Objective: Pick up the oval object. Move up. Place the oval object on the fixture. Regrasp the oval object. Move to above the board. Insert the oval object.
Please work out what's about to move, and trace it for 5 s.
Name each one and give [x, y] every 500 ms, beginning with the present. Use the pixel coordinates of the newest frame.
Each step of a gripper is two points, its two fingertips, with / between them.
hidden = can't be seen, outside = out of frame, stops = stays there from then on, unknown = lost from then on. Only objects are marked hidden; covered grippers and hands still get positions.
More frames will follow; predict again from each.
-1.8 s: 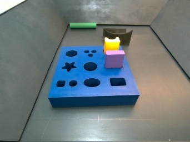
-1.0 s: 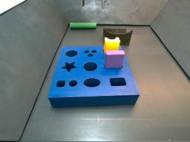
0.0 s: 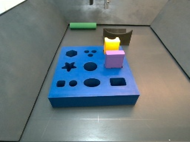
gripper: [106, 9]/[93, 6] [106, 8]/[94, 5] [100, 15]/[92, 10] [97, 22]/[92, 16] [97, 25]/[91, 19] [94, 29]/[89, 23] [92, 33]/[89, 27] [91, 34]/[88, 27] [88, 31]/[87, 28] stops

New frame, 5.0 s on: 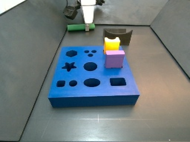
green oval peg: [81, 27] [81, 21] [81, 15] [81, 7] hidden [89, 9] [95, 14] [105, 19] [112, 14] [120, 5] [122, 2]
gripper: [88, 30]/[87, 28] [88, 26]/[87, 23] [88, 18]/[87, 16] [88, 11]/[87, 9] [88, 1]/outside [93, 5]/[90, 3] [105, 17]/[99, 15] [116, 19]/[108, 19] [125, 13]/[116, 13] [128, 6]/[118, 7] [128, 6]/[118, 7]

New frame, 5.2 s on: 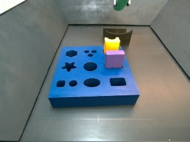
green oval peg: [121, 2] [121, 3] [120, 13] [119, 22] [118, 30] stops
gripper: [128, 6]/[118, 6] [127, 6]/[117, 5] [126, 11]/[116, 11] [124, 27]/[115, 26] [131, 25]/[111, 25] [134, 9]/[113, 9] [127, 4]/[105, 4] [115, 5]/[93, 4] [104, 20]/[83, 19] [102, 32]/[85, 27] [100, 34]/[87, 25]

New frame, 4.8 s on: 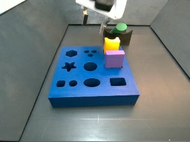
blue board with shaped holes: [93, 74] [93, 74] [93, 74] [93, 74] [93, 74] [93, 74] [93, 74] [98, 74] [102, 74] [104, 74] [107, 74]
yellow arch block: [112, 46] [112, 46] [112, 46] [112, 46] [112, 46] [112, 46] [113, 46] [119, 47] [124, 47] [128, 47] [132, 48]
purple rectangular block: [115, 59] [115, 59] [115, 59] [115, 59] [115, 59] [115, 59] [115, 59] [120, 60] [124, 60] [128, 60] [131, 61]
gripper: [101, 33]/[86, 26] [99, 34]/[89, 23] [98, 35]/[93, 19] [94, 34]/[95, 15] [92, 34]/[95, 15] [92, 34]/[94, 15] [98, 34]/[98, 14] [105, 34]/[106, 15] [110, 34]/[110, 15] [113, 34]/[114, 15] [116, 34]/[117, 15]

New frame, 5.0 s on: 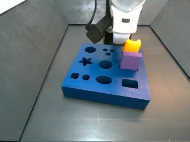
green oval peg: [118, 30] [119, 24] [120, 18] hidden hidden hidden hidden [85, 0] [78, 2] [81, 4] [88, 6]
gripper: [116, 34]/[117, 15] [118, 34]/[119, 15] [120, 20]/[120, 10] [122, 2]/outside outside outside outside outside outside outside outside

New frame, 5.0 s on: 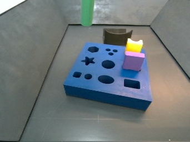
green oval peg: [88, 6] [91, 8] [93, 12] [96, 18] [98, 23] [101, 30] [105, 41] [108, 52] [108, 54] [110, 59] [111, 64]
blue board with shaped holes: [110, 74] [110, 74] [110, 74] [110, 74] [110, 74] [110, 74] [110, 74] [110, 74] [110, 74] [108, 76] [107, 78]
yellow arch block: [134, 48] [134, 48] [134, 48] [134, 48] [134, 48] [134, 48] [134, 48] [134, 48] [134, 48] [132, 49] [130, 50]
gripper: outside outside outside outside outside [103, 16]/[100, 11] [103, 28]/[102, 22] [110, 42]/[109, 34] [110, 46]/[109, 38] [116, 45]/[114, 37] [114, 64]/[114, 55]

